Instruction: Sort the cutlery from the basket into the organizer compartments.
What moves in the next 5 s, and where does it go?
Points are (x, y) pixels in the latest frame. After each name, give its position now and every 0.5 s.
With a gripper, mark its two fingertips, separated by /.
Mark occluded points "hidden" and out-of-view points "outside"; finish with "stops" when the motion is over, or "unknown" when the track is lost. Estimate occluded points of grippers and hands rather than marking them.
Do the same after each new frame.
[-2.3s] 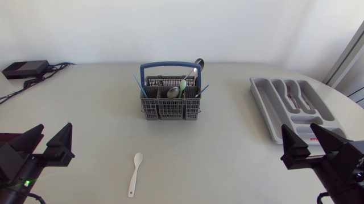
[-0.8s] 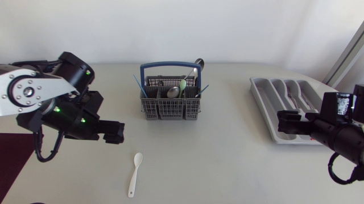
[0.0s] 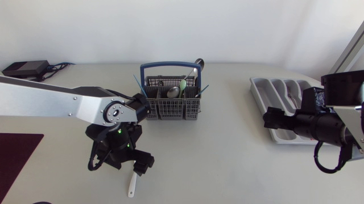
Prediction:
white plastic spoon: (135, 174) (135, 174) (135, 174) (136, 174) (139, 172) (141, 171) (143, 170) (142, 170) (141, 172) stops
robot's left gripper: (118, 171)/(140, 179) (121, 180)/(136, 185) (128, 179)/(137, 182) (132, 179)/(136, 180) (136, 173)/(139, 174) (142, 163)/(145, 165) (135, 171)/(144, 176) (140, 171)/(144, 173) (139, 172)/(141, 173) (137, 169)/(139, 170) (137, 175)/(143, 179)
robot's right gripper: (262, 117)/(289, 123) (261, 116)/(287, 121) (261, 115)/(287, 120) (260, 115)/(287, 120) (258, 115)/(284, 120) (250, 119)/(275, 123) (250, 120)/(275, 123) (249, 121)/(274, 124) stops

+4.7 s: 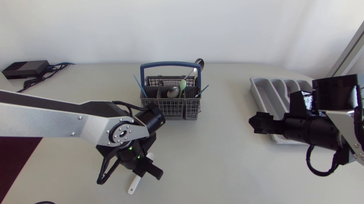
white plastic spoon: (141, 173) (141, 173) (142, 170) (139, 172) (143, 165) (162, 139) (183, 107) (196, 94) (197, 92) stops
robot's left gripper: (138, 173)/(140, 174) (139, 173)/(144, 177) (141, 171)/(143, 172) (136, 175)/(137, 175) (144, 164)/(145, 164) (163, 140)/(164, 140) (186, 103)/(187, 103) (199, 95)/(200, 95) (197, 89)/(198, 89) stops
robot's right gripper: (248, 122)/(273, 125) (247, 122)/(272, 125) (247, 122)/(272, 125) (247, 122)/(272, 125) (237, 128)/(259, 131) (216, 124)/(234, 126) (201, 119)/(220, 117) (192, 104)/(209, 101) (192, 100)/(200, 99) (192, 103)/(196, 102) (191, 106)/(192, 106)

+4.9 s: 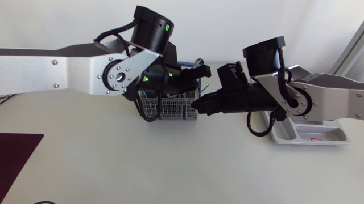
white plastic spoon: (195, 91) (195, 92) (199, 96) (220, 104) (266, 120) (297, 125) (317, 125) (325, 128) (323, 132) (316, 137) (314, 138)
robot's left gripper: (197, 90)/(198, 90) (197, 93)/(198, 93) (191, 100)/(204, 97) (174, 80)/(192, 77) (156, 81)/(173, 81) (155, 91)/(172, 92) (156, 97)/(172, 99) (160, 99)/(177, 102) (161, 100)/(179, 103) (162, 100)/(181, 104) (159, 100)/(177, 103)
robot's right gripper: (190, 106)/(192, 106) (192, 109)/(192, 109) (189, 109)/(189, 109) (216, 122)/(216, 122) (269, 140)/(269, 140) (301, 139)/(301, 138) (325, 135)/(325, 135) (333, 137)/(333, 137) (331, 141)/(331, 141) (330, 141)/(329, 138) (329, 129)/(328, 119)

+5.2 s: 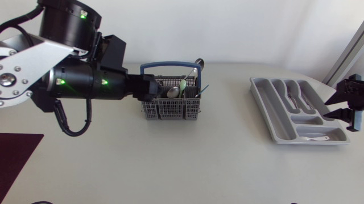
gray cutlery basket with blue handle: (171, 95) (171, 95) (171, 95) (171, 95) (174, 96) (175, 97) (175, 97) (175, 97) (176, 98) (179, 103) (182, 118)
light blue straw: hidden hidden (144, 92) (144, 92) (147, 94) (148, 95) (148, 95) (148, 95) (149, 96) (151, 102) (152, 121)
blue straw: (196, 96) (196, 96) (196, 96) (196, 96) (199, 96) (201, 96) (201, 96) (201, 96) (201, 96) (206, 101) (212, 113)
green plastic spoon: (181, 91) (181, 91) (181, 91) (181, 91) (184, 92) (186, 92) (186, 92) (186, 92) (186, 93) (189, 97) (192, 111)
robot's left gripper: (146, 94)/(164, 96) (115, 94)/(131, 94) (120, 109)/(132, 107) (140, 106)/(142, 105) (148, 105)/(148, 105) (149, 121)/(149, 121) (140, 110)/(140, 109) (137, 104)/(138, 103) (135, 105)/(136, 105) (133, 105)/(134, 105) (129, 107)/(131, 106)
robot's right gripper: (323, 119)/(324, 107) (253, 110)/(259, 98) (216, 109)/(224, 102) (202, 97)/(206, 96) (200, 100)/(201, 100) (205, 114)/(206, 114) (216, 87)/(223, 84) (200, 78)/(210, 73) (196, 78)/(202, 74) (200, 81)/(202, 80) (208, 94)/(210, 93)

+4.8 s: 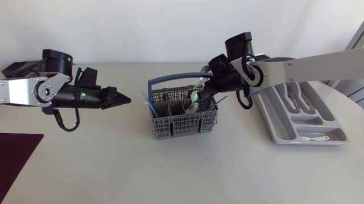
gray cutlery basket with blue handle: (183, 110) (182, 125) (182, 125) (182, 125) (181, 124) (177, 121) stops
light blue straw: (154, 111) (151, 131) (151, 131) (151, 131) (150, 130) (148, 124) (147, 123) stops
blue straw: (212, 108) (213, 118) (213, 118) (213, 118) (212, 119) (209, 120) (208, 122) stops
green plastic spoon: (193, 104) (191, 117) stops
robot's left gripper: (131, 105)/(132, 104) (128, 111)/(129, 111) (131, 126)/(132, 126) (141, 137)/(142, 137) (146, 131)/(147, 131) (146, 120)/(147, 119) (137, 115)/(139, 114) (125, 103)/(129, 102) (130, 102)/(136, 102) (134, 103)/(138, 104) (138, 105)/(141, 106)
robot's right gripper: (206, 89)/(208, 88) (206, 99)/(211, 96) (240, 92)/(251, 87) (245, 113)/(249, 111) (220, 126)/(221, 125) (212, 127)/(213, 127) (217, 124)/(219, 123) (227, 124)/(234, 120) (228, 124)/(237, 119) (229, 129)/(237, 123) (229, 128)/(238, 122)

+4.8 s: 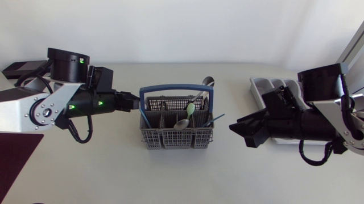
light blue straw: (147, 121) (145, 121) (139, 116) (149, 102) (171, 109) (183, 117) (185, 119) (185, 123) (257, 97) (280, 102) (275, 107)
robot's left gripper: (136, 103)/(141, 104) (138, 107)/(139, 107) (130, 100)/(130, 100) (128, 72)/(128, 72) (163, 95)/(163, 95) (171, 91)/(172, 91) (172, 93)/(172, 93) (168, 56)/(180, 47) (169, 49)/(186, 45) (195, 93)/(210, 103) (200, 107)/(211, 120)
robot's right gripper: (229, 128)/(237, 123) (230, 129)/(238, 124) (229, 130)/(238, 123) (218, 118)/(227, 107) (189, 128)/(198, 112) (180, 129)/(187, 117) (183, 125)/(184, 124) (189, 135)/(189, 135) (258, 104)/(258, 104) (280, 111)/(280, 111) (273, 112)/(274, 112)

